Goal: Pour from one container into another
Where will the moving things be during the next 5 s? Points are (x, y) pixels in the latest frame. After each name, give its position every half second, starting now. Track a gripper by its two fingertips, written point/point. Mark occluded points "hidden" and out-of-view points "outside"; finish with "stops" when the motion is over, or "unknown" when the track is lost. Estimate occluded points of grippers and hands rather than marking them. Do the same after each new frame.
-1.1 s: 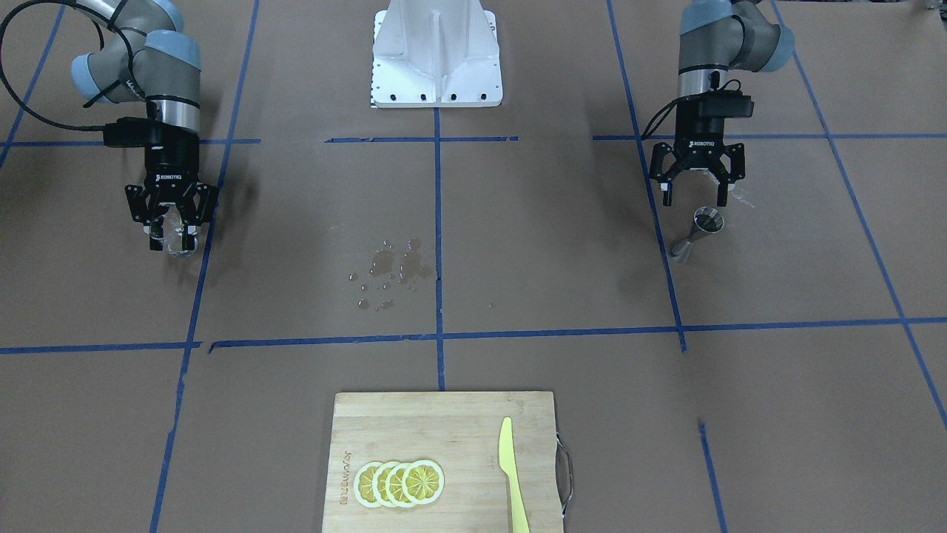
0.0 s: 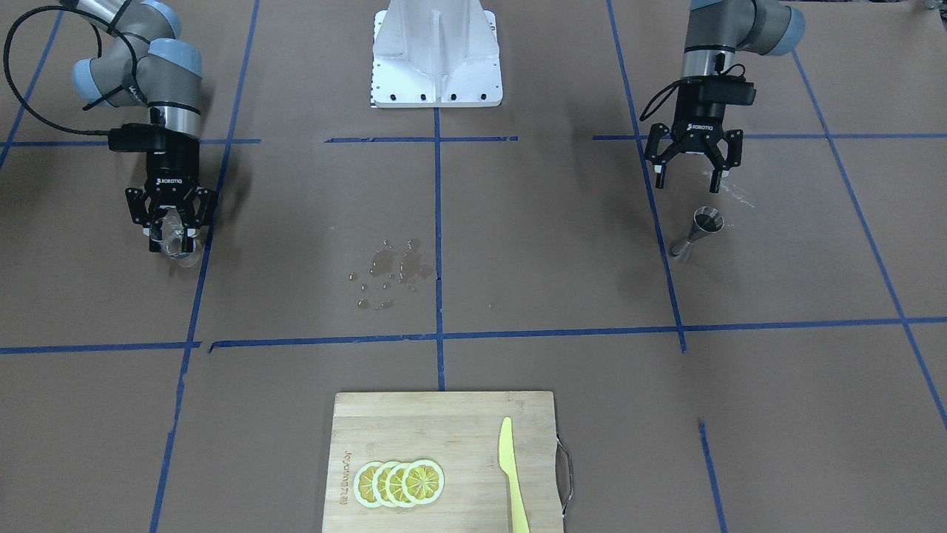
robot's left gripper: (712, 194)/(661, 190) (712, 194)/(661, 190) (711, 194)/(660, 190) (707, 192)/(657, 187) (699, 188)/(649, 181) (690, 181)/(641, 172) (685, 158)/(636, 147) (669, 129)/(621, 116) (672, 108)/(623, 97) (695, 93)/(641, 83) (724, 105)/(664, 95)
robot's right gripper: (186, 253)/(158, 253) (186, 254)/(157, 254) (194, 250)/(149, 250) (193, 246)/(140, 245) (183, 226)/(129, 226) (192, 201)/(140, 205) (192, 168)/(141, 173) (188, 141)/(136, 144) (166, 119)/(108, 118) (121, 111)/(55, 111) (66, 111)/outside

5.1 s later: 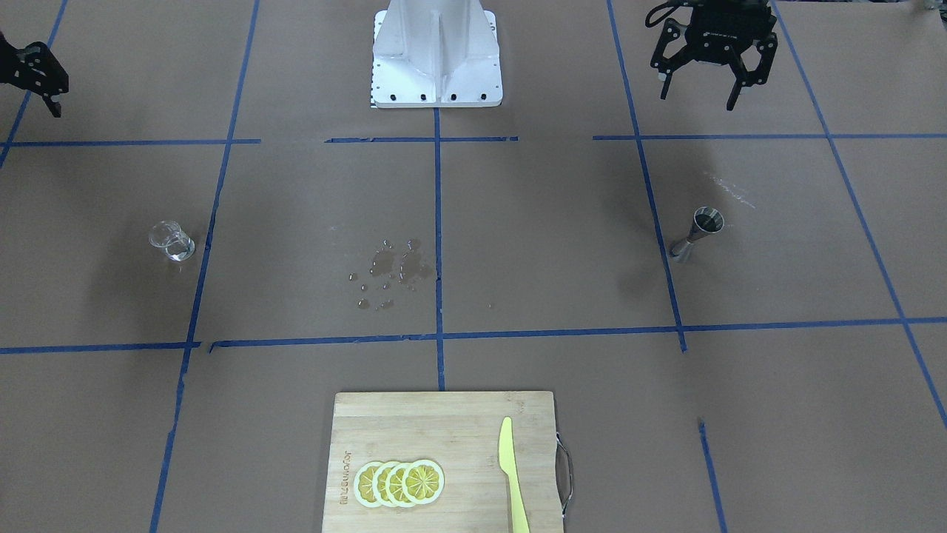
robot's left gripper: (726, 109)/(665, 98) (772, 146)/(705, 131) (925, 209)/(847, 190) outside outside outside outside outside stops
robot's right gripper: (55, 113)/outside outside outside outside outside outside outside outside stops

